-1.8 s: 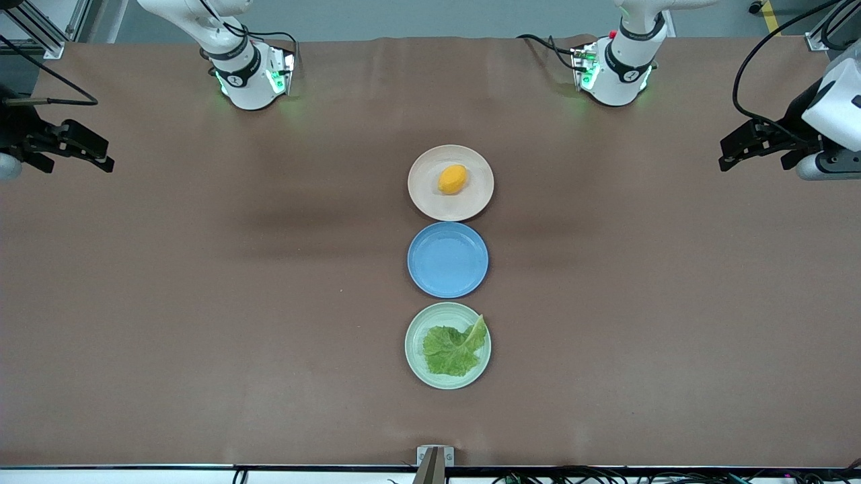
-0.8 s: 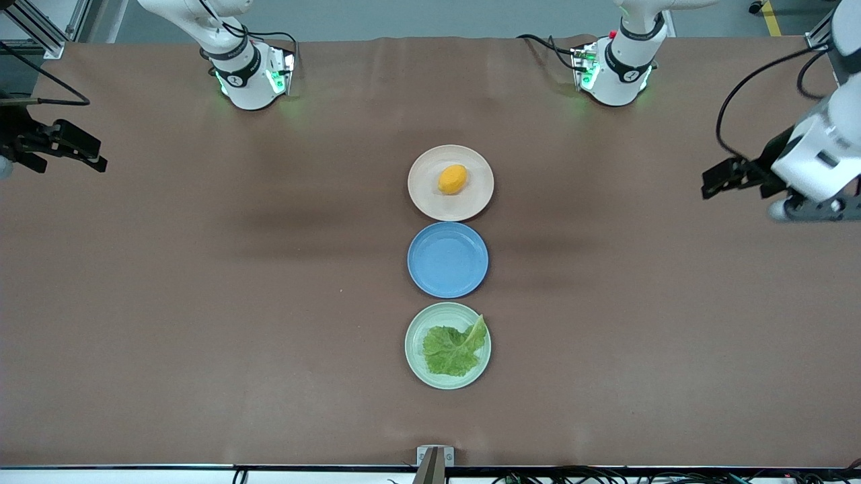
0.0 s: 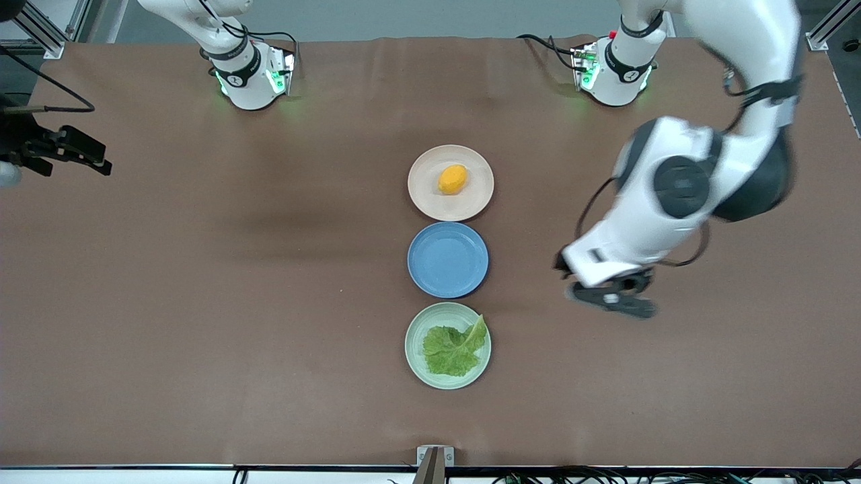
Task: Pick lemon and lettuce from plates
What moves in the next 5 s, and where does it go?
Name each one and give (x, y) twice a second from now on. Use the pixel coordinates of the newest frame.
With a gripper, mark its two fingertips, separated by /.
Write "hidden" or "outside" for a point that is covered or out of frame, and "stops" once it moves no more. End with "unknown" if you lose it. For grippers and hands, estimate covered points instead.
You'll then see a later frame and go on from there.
yellow lemon: (453, 179) (453, 179) (453, 179) (453, 179) (453, 179) (453, 179) (453, 179) (453, 179) (422, 200) (368, 236) (282, 270)
green lettuce leaf: (453, 348) (453, 348) (453, 348) (453, 348) (451, 349) (448, 350) (448, 350) (446, 350) (457, 354) (478, 359) (534, 361)
robot's left gripper: (565, 276)/(612, 289) (505, 315)/(544, 332) (464, 329)/(494, 344) (451, 326)/(473, 338) (453, 329)/(472, 340) (453, 330)/(465, 337) (455, 331)/(464, 336) (459, 333)/(461, 334) (458, 336)/(460, 337) (474, 339)/(475, 339) (548, 344)/(550, 345)
robot's right gripper: (55, 172)/(109, 171) (105, 211)/(152, 210) (212, 189)/(255, 201) (358, 150)/(396, 168) (417, 155)/(449, 174) (435, 162)/(463, 179) (437, 169)/(463, 187) (440, 171)/(463, 188) (441, 176)/(458, 188) (384, 214)/(407, 224) (264, 273)/(289, 278)

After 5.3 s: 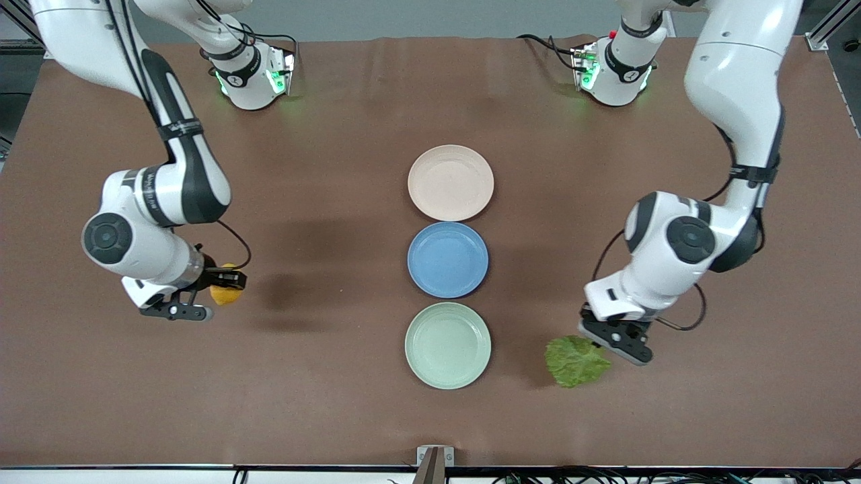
yellow lemon: (226, 286) (207, 296) (226, 303) (237, 301) stops
green lettuce leaf: (577, 360) (651, 350) (649, 340) (639, 329) (649, 316) stops
robot's left gripper: (595, 343)/(597, 344) (677, 334)/(679, 335) (666, 324)/(668, 325) (654, 314)/(655, 315) (665, 300)/(667, 301) (647, 293)/(663, 304) (659, 291)/(697, 308) (688, 264)/(735, 272) (743, 193)/(800, 196) (758, 172)/(820, 175) (731, 161)/(789, 162)
robot's right gripper: (214, 283)/(239, 285) (197, 296)/(220, 295) (214, 302)/(237, 300) (225, 301)/(248, 298) (222, 302)/(252, 298) (198, 302)/(236, 297) (152, 265)/(195, 263) (103, 254)/(150, 254) (92, 237)/(141, 237) (75, 184)/(127, 185) (71, 161)/(124, 161)

